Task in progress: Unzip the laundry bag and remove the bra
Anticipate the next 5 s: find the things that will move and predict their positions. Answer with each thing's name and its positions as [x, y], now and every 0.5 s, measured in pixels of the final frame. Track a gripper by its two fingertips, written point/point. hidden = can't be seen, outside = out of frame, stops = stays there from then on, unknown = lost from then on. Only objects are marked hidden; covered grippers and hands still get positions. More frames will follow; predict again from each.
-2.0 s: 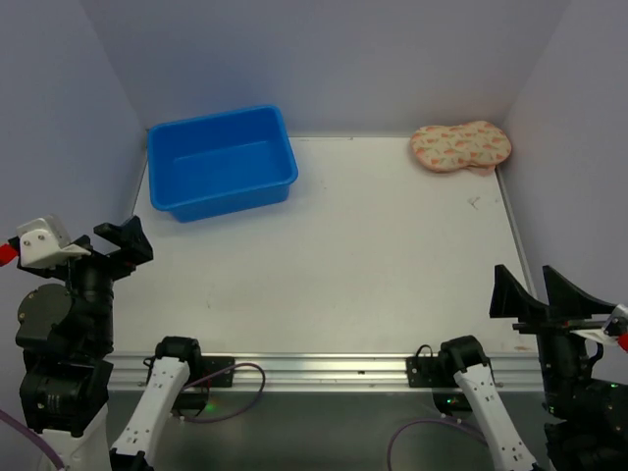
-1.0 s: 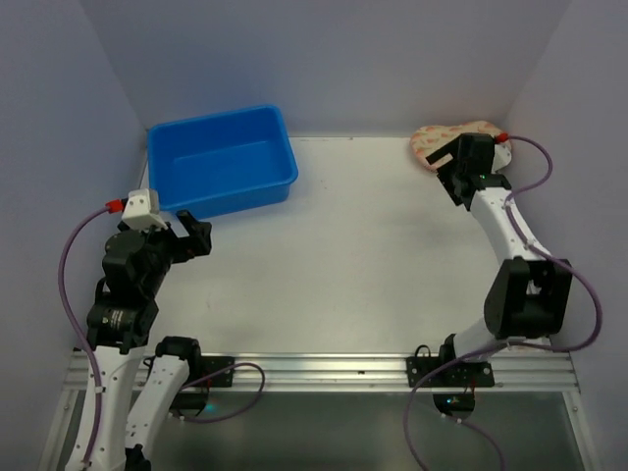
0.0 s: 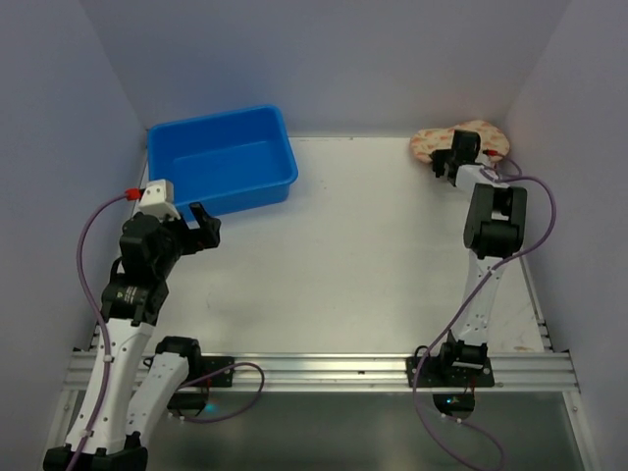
peach floral laundry bag: [459, 145] [378, 174] [328, 261] [329, 262] [329, 262] [331, 264] [335, 246] [332, 239] [329, 241] [328, 241] [334, 242]
robot's left gripper: [183, 226]/[219, 221] [204, 230]/[236, 227] [233, 238]/[260, 236] [278, 276]/[302, 272] [293, 284]/[312, 277] [319, 287]/[319, 287] [330, 266]/[330, 266] [331, 251]/[331, 251] [329, 252]/[329, 252] [327, 251]/[327, 251] [322, 248]/[322, 248]
robot's right gripper: [432, 152]/[432, 153] [372, 207]/[372, 208] [354, 279]/[374, 281] [364, 272]/[388, 276] [357, 277]/[376, 282] [359, 273]/[379, 275] [343, 298]/[362, 292] [334, 290]/[350, 286] [334, 273]/[346, 270] [337, 267]/[340, 266] [353, 271]/[353, 271]

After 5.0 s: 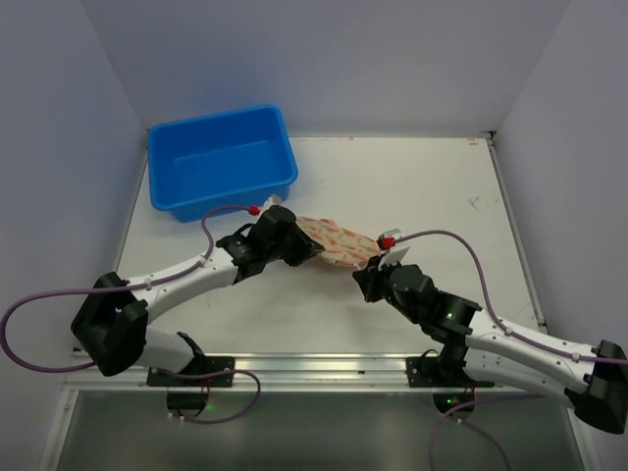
peach floral laundry bag: [335, 242] [328, 244] [299, 242] [298, 242] [307, 245] [337, 243] [349, 252] [349, 258] [342, 256] [328, 250] [318, 251]
robot's left gripper: [321, 248]/[321, 248] [307, 253]/[310, 252] [269, 268]/[293, 254] [275, 295]/[292, 280] [292, 276]/[292, 276] [301, 264]/[301, 264] [281, 246]/[305, 235] [291, 274]/[311, 262] [295, 259]/[295, 259] [286, 229]/[293, 226] [275, 264]/[298, 249]
robot's right gripper: [355, 272]/[355, 272] [351, 288]/[351, 288] [304, 296]/[304, 296] [289, 300]/[289, 300] [328, 289]/[328, 289] [353, 290]/[353, 290] [316, 287]/[316, 287] [302, 281]/[302, 281] [337, 279]/[337, 279] [358, 278]/[358, 278] [309, 293]/[309, 293]

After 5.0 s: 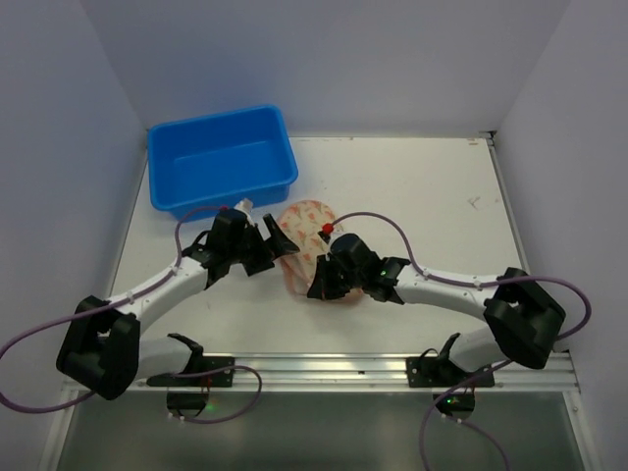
peach floral laundry bag: [317, 251] [315, 250] [319, 244] [358, 244] [355, 245] [348, 244] [337, 244] [339, 271] [336, 270] [322, 264] [318, 263]
robot's left gripper: [275, 264]/[298, 249] [301, 273]/[305, 271] [305, 271]/[305, 271] [323, 242]/[329, 241] [278, 264]/[299, 252] [304, 271]/[305, 271] [291, 270]/[291, 270] [286, 295]/[306, 287] [290, 253]/[316, 253] [283, 252]/[308, 250] [283, 262]/[295, 260]
robot's right gripper: [309, 293]/[309, 293] [302, 291]/[302, 291] [359, 283]/[359, 283] [357, 296]/[357, 296] [312, 290]/[312, 290] [307, 291]/[307, 291] [348, 282]/[348, 282] [353, 281]/[375, 279] [352, 263]/[377, 267] [331, 237]/[356, 234] [355, 246]/[380, 240]

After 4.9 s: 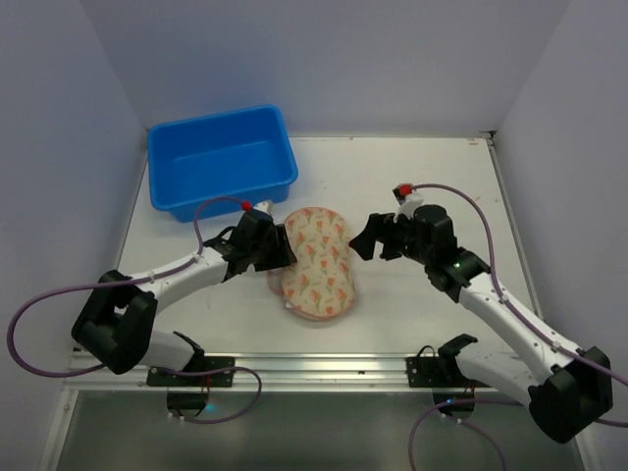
peach floral laundry bag: [318, 263] [318, 263] [318, 261] [338, 264] [348, 266] stops
pale green bra: hidden hidden [317, 266] [318, 265] [319, 265] [319, 265] [319, 265] [316, 251] [300, 177] [223, 137] [233, 170]
robot's left gripper: [279, 263]/[296, 259] [292, 260]/[292, 260] [320, 234]/[322, 234] [394, 244]/[412, 247] [321, 231]/[353, 231] [290, 262]/[315, 261] [304, 265]/[308, 265] [310, 251]/[310, 251] [287, 161]/[287, 161] [198, 117]/[198, 117] [214, 154]/[219, 146]
robot's right gripper: [351, 242]/[376, 237] [363, 258]/[388, 253] [374, 262]/[399, 257] [410, 257]/[436, 254] [410, 255]/[438, 256] [381, 264]/[407, 264] [378, 266]/[403, 266] [377, 265]/[403, 265] [378, 265]/[403, 265] [375, 263]/[401, 263] [372, 264]/[398, 263]

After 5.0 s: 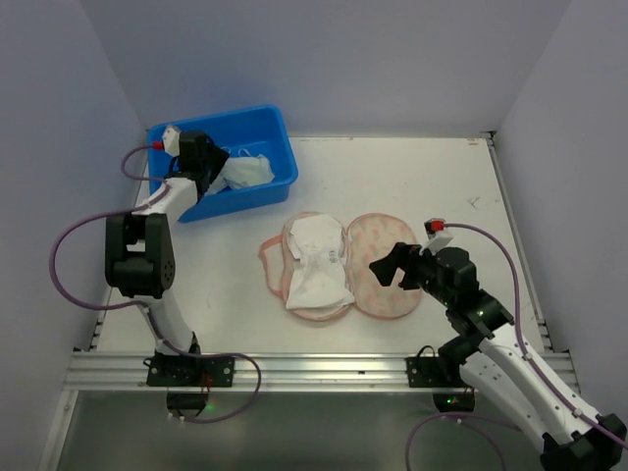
white bra: [318, 263] [318, 263] [318, 263] [324, 263] [327, 261] [292, 184] [253, 143] [237, 150] [239, 174] [234, 179] [234, 180]
robot's left gripper: [216, 165]/[225, 151] [236, 161]/[263, 145] [288, 247]/[314, 250] [303, 271]/[318, 273] [316, 262]/[316, 262] [302, 183]/[302, 183] [202, 95]/[202, 95] [228, 138]/[228, 138] [258, 162]/[281, 148] [236, 210]/[266, 204] [232, 225]/[262, 225]
robot's right gripper: [372, 264]/[398, 263] [371, 263]/[397, 262] [372, 262]/[397, 261] [373, 262]/[398, 260] [373, 263]/[398, 261] [376, 263]/[402, 262] [376, 264]/[401, 263] [375, 264]/[401, 264] [378, 261]/[407, 266] [375, 247]/[404, 257] [320, 270]/[348, 268]

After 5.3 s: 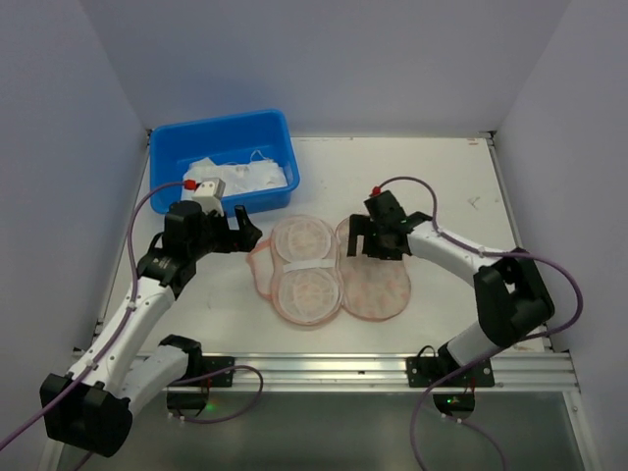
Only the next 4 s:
peach floral laundry bag: [337, 269] [335, 269] [339, 265] [357, 256] [364, 254] stops
robot's left gripper: [230, 231]/[260, 232] [227, 235]/[257, 236] [225, 233]/[256, 235] [224, 233]/[255, 234] [222, 233]/[253, 233] [221, 232]/[252, 233] [176, 220]/[214, 213] [103, 261]/[141, 244] [110, 280]/[146, 261]
robot's right gripper: [350, 253]/[380, 256] [390, 255]/[412, 263] [392, 259]/[392, 259] [411, 216]/[411, 216] [343, 247]/[343, 247] [314, 250]/[343, 250] [430, 201]/[468, 212] [492, 257]/[530, 265] [468, 260]/[506, 266]

